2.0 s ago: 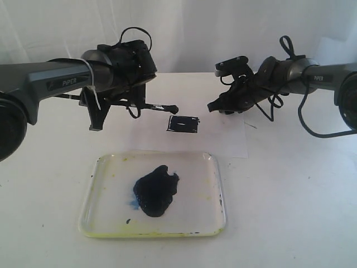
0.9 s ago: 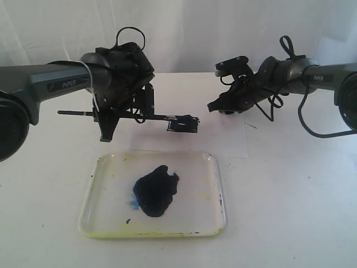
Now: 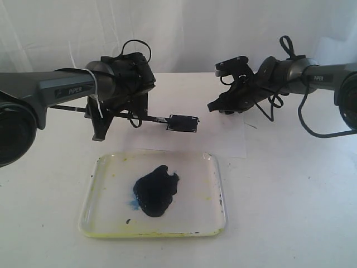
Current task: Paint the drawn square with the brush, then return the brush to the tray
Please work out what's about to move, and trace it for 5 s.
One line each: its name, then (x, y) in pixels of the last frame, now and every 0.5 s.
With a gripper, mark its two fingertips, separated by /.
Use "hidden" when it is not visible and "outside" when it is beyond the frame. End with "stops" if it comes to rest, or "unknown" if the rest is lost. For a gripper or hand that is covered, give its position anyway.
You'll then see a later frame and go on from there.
long black paintbrush: (116, 114) (111, 110) (109, 108) (109, 114) (112, 110) (110, 114) (112, 118) (113, 116) (114, 114) (115, 116) (114, 120)
robot's left gripper: (89, 107)/(89, 114) (85, 104)/(86, 111) (84, 104)/(85, 111) (86, 110)/(86, 117) (86, 104)/(86, 111) (84, 110)/(85, 117) (86, 112)/(86, 119) (83, 112)/(83, 119) (85, 106)/(84, 113) (88, 109)/(88, 116) (84, 116)/(84, 123)

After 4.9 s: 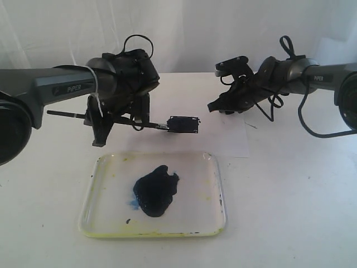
long black paintbrush: (115, 120) (108, 118) (115, 107) (108, 101) (101, 96) (95, 100) (84, 143) (77, 180) (77, 188) (78, 192) (78, 196)
robot's left gripper: (88, 114)/(87, 122) (80, 111)/(80, 118) (87, 104)/(88, 112) (76, 108)/(81, 114) (77, 106)/(83, 111) (63, 113)/(67, 119) (52, 154)/(54, 163) (30, 182)/(30, 191) (42, 182)/(41, 191) (43, 195)/(43, 204) (45, 183)/(43, 213)

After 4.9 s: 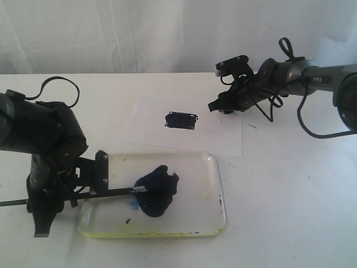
robot's left gripper: (45, 187)/(44, 212) (49, 158)/(52, 190) (58, 123)/(73, 145) outside outside outside outside outside outside outside outside
robot's right gripper: (242, 97)/(257, 93) (241, 96)/(259, 93) (238, 88)/(260, 85) (269, 82)/(271, 82) (334, 108)/(334, 108) outside outside outside outside outside outside

